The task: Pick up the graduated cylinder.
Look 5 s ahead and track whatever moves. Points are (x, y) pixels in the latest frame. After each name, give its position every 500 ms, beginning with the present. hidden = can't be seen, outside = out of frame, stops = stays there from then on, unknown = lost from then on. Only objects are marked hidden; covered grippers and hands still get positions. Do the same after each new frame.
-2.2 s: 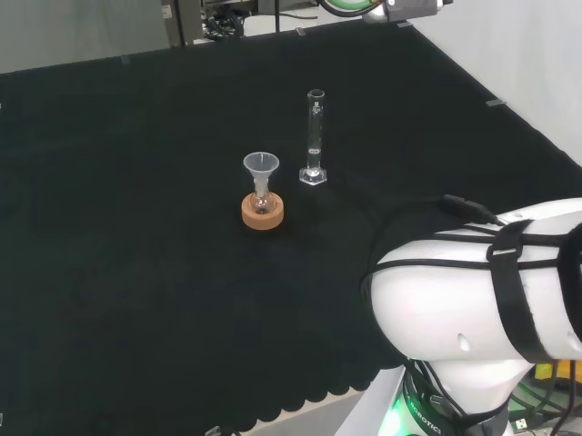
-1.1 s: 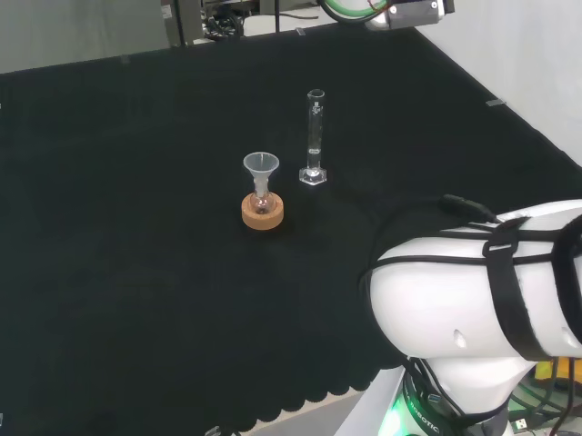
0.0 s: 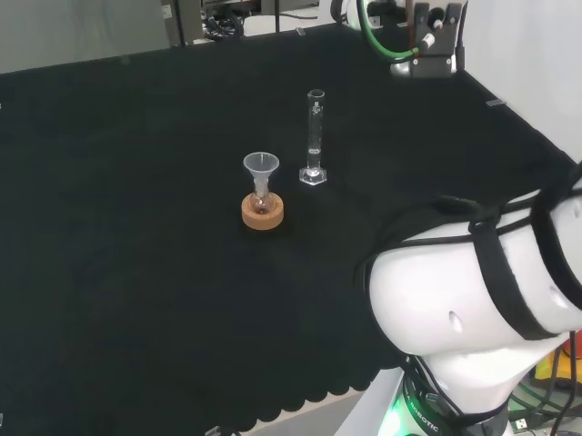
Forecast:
robot's hand: outside (344, 30) (332, 62) (333, 85) (355, 72) (361, 39) (338, 93) (332, 114) (327, 122) (319, 130) (314, 130)

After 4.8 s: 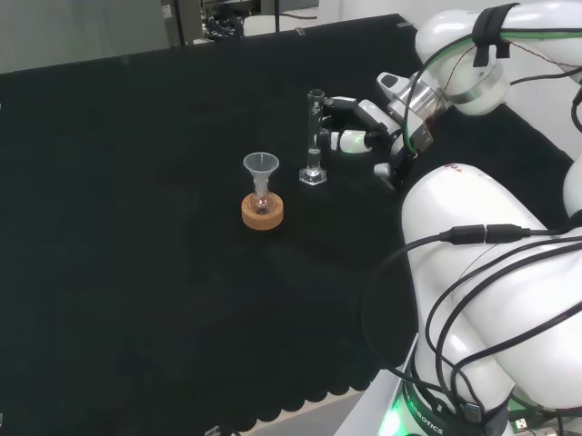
robot's hand: (317, 130) (309, 130) (307, 133) (306, 136) (305, 139) (301, 138) (302, 125) (302, 125) (302, 127) (302, 127) (301, 135)

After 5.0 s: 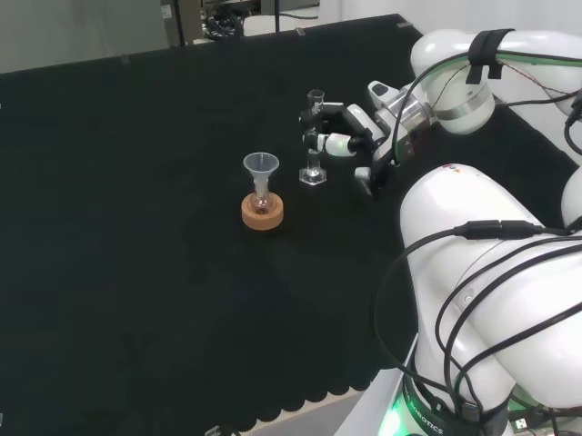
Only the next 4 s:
glass graduated cylinder: (314, 139) (315, 139) (316, 138) (317, 138) (318, 136) (319, 127) (320, 114) (322, 112) (324, 111)
robot's hand: (301, 135) (301, 135) (301, 133) (303, 133) (305, 134) (305, 126) (304, 114) stops

